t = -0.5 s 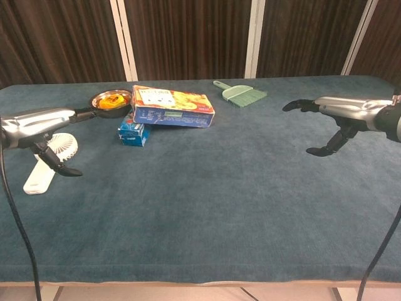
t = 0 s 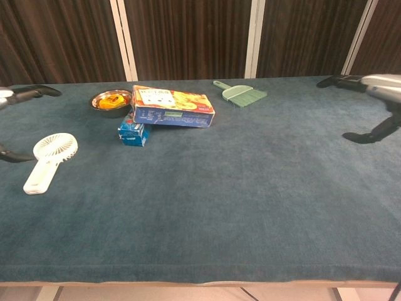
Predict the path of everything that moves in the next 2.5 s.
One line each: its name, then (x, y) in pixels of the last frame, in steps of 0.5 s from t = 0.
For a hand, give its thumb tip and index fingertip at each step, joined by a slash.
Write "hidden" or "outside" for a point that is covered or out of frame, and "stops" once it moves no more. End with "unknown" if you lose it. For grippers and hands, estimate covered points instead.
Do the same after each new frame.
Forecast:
left robot hand: (36, 158)/(61, 94) (0, 167)/(15, 155) (33, 154)/(45, 148) (38, 157)/(48, 156) (39, 162)/(49, 162) (38, 163)/(49, 162)

